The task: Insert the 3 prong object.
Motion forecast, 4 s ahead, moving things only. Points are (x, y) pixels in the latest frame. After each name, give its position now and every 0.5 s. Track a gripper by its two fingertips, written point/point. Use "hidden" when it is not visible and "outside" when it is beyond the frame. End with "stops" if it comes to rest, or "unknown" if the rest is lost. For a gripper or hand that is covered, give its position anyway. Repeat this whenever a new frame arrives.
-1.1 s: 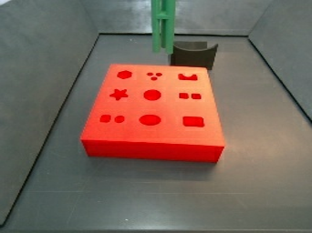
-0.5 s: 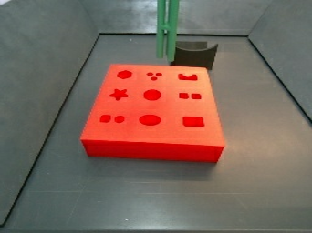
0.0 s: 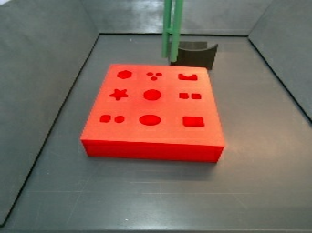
green three-prong peg: (173, 23) (180, 23) (171, 26) (163, 28) (163, 32) (159, 35) (155, 37) (155, 41) (152, 47)
gripper: outside outside (177, 2)/outside (171, 4)/outside (168, 11)/(156, 5) (163, 18)/(151, 13) (163, 19)/(149, 13) (164, 23)/(151, 18) (159, 36)/(147, 29)

